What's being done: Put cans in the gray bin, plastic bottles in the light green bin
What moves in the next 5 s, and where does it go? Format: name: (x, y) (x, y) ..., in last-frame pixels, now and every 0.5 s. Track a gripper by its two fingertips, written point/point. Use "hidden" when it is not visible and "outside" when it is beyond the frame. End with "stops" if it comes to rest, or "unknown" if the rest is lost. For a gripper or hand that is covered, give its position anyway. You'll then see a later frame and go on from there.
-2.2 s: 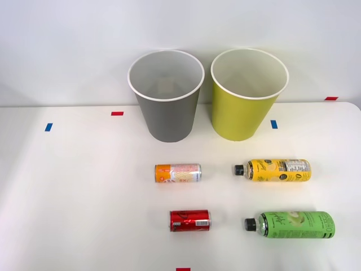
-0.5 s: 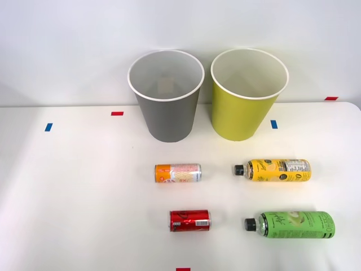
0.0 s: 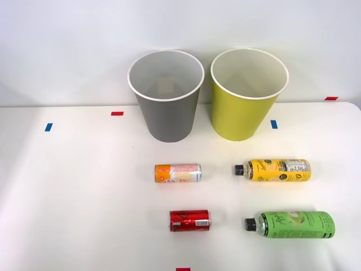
gripper: outside (302, 261)/(355, 254) (298, 262)/(343, 240) (296, 262)/(335, 230) (299, 261)/(330, 224) (302, 261)/(327, 218) (298, 257)/(318, 211) (294, 255)/(309, 209) (292, 254)/(303, 207) (286, 251)/(295, 204) (283, 249)/(291, 204)

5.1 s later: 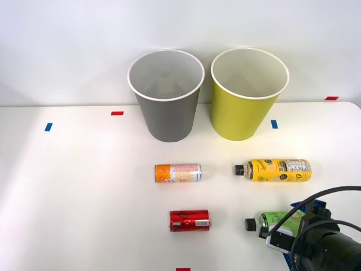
green plastic bottle: (292, 225) (292, 225) (292, 225) (292, 224) (291, 218) (290, 202) (294, 168) (298, 134) (300, 97) (299, 57) (277, 37)
gripper: (282, 248)/(290, 204) (279, 246)/(288, 203) (278, 245)/(286, 205) (280, 238)/(283, 209) (280, 226)/(285, 206) (281, 207)/(292, 191) (282, 169)/(304, 161) (283, 131)/(317, 130) (285, 91)/(324, 94) (285, 49)/(322, 57) (265, 28)/(297, 36)

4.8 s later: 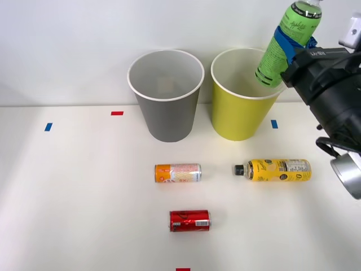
green plastic bottle: (290, 37) (259, 37) (248, 36) (251, 78) (243, 103) (240, 105) (242, 104) (245, 103) (247, 101) stops
gripper: (278, 28)/(311, 37) (248, 27)/(277, 34) (235, 29)/(265, 32) (227, 32)/(266, 27) (241, 58)/(283, 50) (275, 98)/(320, 90) (291, 123)/(336, 117) (302, 145)/(345, 140) (312, 166)/(354, 163) (311, 204)/(356, 201) (305, 226)/(350, 224)

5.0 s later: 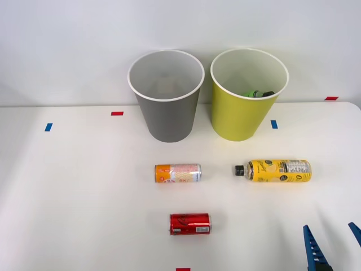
gripper: (305, 226)/(350, 224) (300, 237)/(349, 229) (298, 252)/(349, 240) (296, 259)/(348, 247) stops

